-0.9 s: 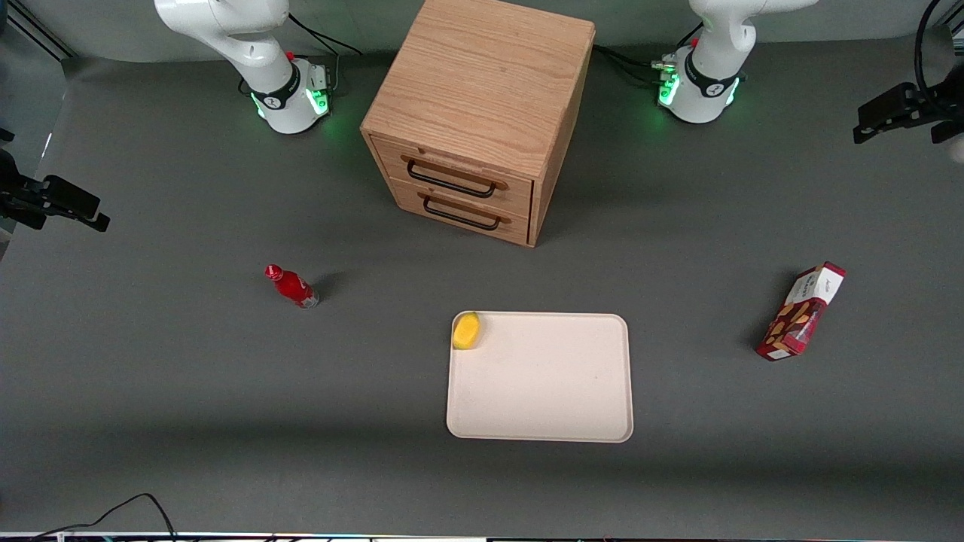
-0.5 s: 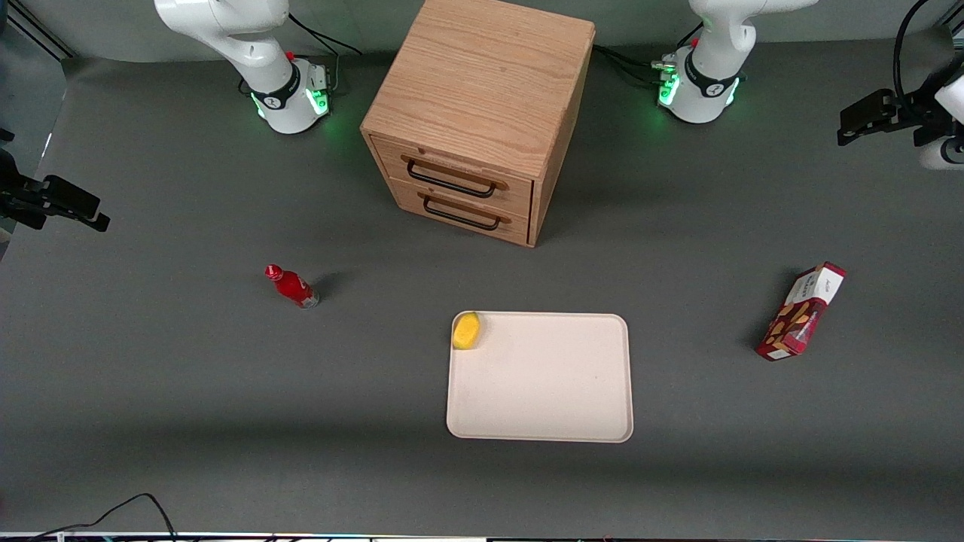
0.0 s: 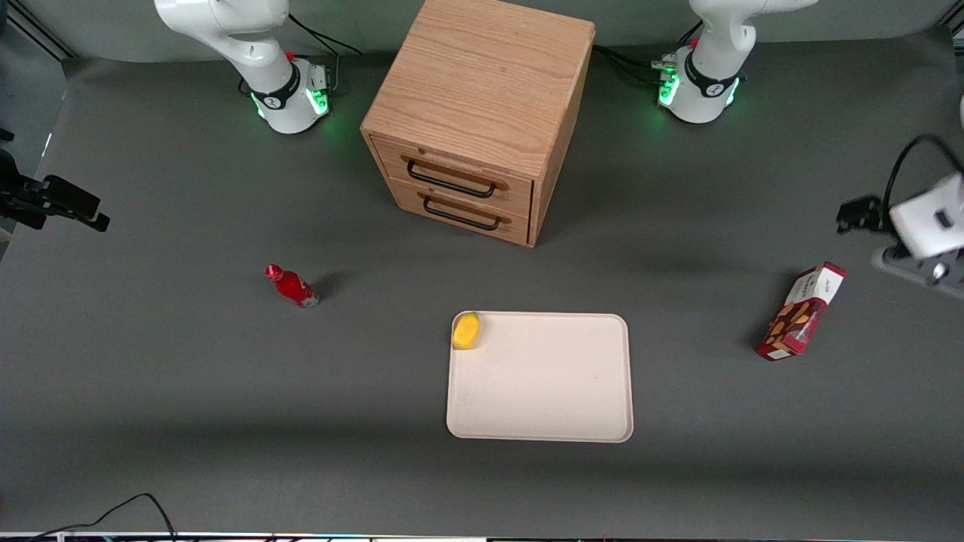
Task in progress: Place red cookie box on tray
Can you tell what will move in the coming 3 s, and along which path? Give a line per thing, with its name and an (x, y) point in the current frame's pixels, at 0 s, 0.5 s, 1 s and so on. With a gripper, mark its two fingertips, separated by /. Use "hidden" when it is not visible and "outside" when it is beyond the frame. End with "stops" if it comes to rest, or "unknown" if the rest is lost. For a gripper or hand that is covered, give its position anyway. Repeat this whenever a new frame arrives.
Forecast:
red cookie box: (800, 312) (800, 311) (823, 297) (847, 268) (697, 273) (619, 350) (613, 354)
right gripper: (838, 218)/(839, 230) (797, 295)/(803, 314) (819, 287)/(824, 305) (843, 266)/(847, 282) (686, 272)/(706, 276) (601, 350)/(630, 346) (610, 352)/(639, 348)

